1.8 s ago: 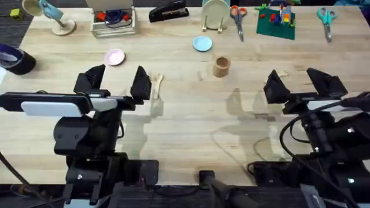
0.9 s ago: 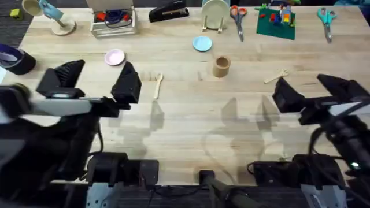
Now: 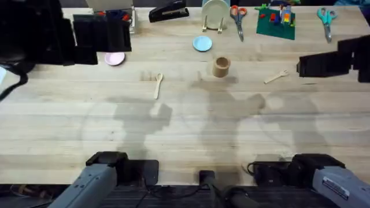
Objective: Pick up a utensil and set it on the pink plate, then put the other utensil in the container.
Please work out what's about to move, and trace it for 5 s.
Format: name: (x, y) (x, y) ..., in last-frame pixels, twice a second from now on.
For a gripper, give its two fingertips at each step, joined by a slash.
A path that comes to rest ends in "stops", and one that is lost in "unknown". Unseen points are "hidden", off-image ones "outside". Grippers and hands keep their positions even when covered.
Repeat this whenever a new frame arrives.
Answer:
wooden spoon: (158, 86) (158, 86) (158, 86) (158, 86) (158, 86) (158, 86) (158, 86) (158, 86) (155, 84) (151, 81) (132, 65)
left gripper: (126, 23)/(131, 46) (129, 32)/(141, 50) (135, 46)/(156, 58) (140, 63)/(166, 70) (143, 77)/(173, 80) (142, 80)/(172, 83) (144, 83)/(171, 85) (151, 84)/(165, 85) (154, 82)/(158, 83) (150, 79)/(155, 80) (131, 63)/(135, 64)

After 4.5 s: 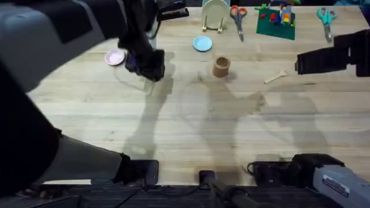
wooden spoon: (151, 81) (132, 65) (112, 49) (102, 41) (106, 46) (109, 51) (109, 49) (113, 57) stops
left gripper: (150, 79)/(155, 80) (131, 63)/(135, 64) (111, 46)/(115, 47) (101, 39)/(105, 39) (104, 44)/(109, 45) (108, 50)/(112, 50) (108, 48)/(112, 49) (112, 55)/(116, 56) (112, 56)/(118, 56) (108, 51)/(116, 52) (103, 43)/(112, 44)

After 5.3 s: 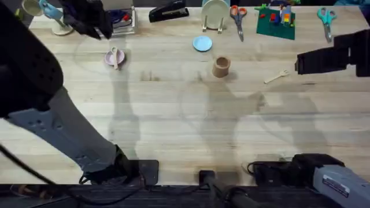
left gripper: (100, 39)/(109, 39) (73, 19)/(102, 17) outside (52, 2)/(98, 3) (76, 4)/(112, 12) (101, 18)/(135, 35) (124, 32)/(154, 53) (152, 43)/(172, 66) (180, 54)/(189, 78) (193, 58)/(197, 83) (195, 58)/(198, 83)
right gripper: (295, 69)/(298, 57) (295, 69)/(298, 57) (295, 69)/(298, 57) (295, 69)/(298, 57) (295, 69)/(298, 57) (295, 69)/(298, 57) (295, 69)/(298, 57) (295, 69)/(298, 57) (295, 69)/(298, 57) (295, 69)/(298, 57) (292, 64)/(317, 65)

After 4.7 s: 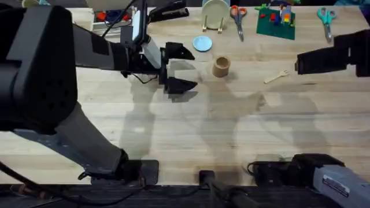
right gripper: (295, 69)/(298, 57) (289, 61)/(329, 70) (288, 60)/(321, 82) (291, 62)/(319, 87) (287, 64)/(309, 87) (280, 66)/(297, 87) (275, 68)/(290, 88) (274, 68)/(287, 88) (273, 68)/(287, 88) (273, 68)/(286, 88) (271, 69)/(283, 84)

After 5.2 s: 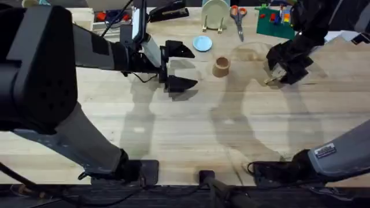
wooden fork: (277, 76) (275, 76) (273, 78) (292, 57) (291, 39) (282, 24) (271, 17) (260, 18) (253, 23) (243, 31) (233, 39)
right gripper: (271, 70)/(280, 81) (273, 75)/(276, 78) (271, 77)/(273, 80) (288, 53)/(291, 56) (287, 37)/(290, 39) (279, 23)/(281, 25) (268, 17)/(271, 18) (258, 22)/(260, 21) (251, 29)/(253, 27) (241, 36)/(243, 34) (232, 43)/(233, 41)

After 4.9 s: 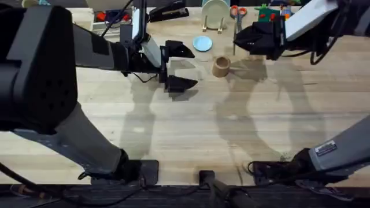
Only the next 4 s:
wooden fork: (235, 38) (228, 44) (225, 51) (222, 54) (221, 55) (218, 60) stops
right gripper: (233, 42)/(235, 40) (227, 47)/(228, 45) (224, 55)/(225, 53) (221, 58)/(223, 56) (220, 60)/(221, 57) (221, 62)/(221, 55) (221, 67)/(221, 49) (227, 44)/(227, 22) (243, 16)/(245, 3)

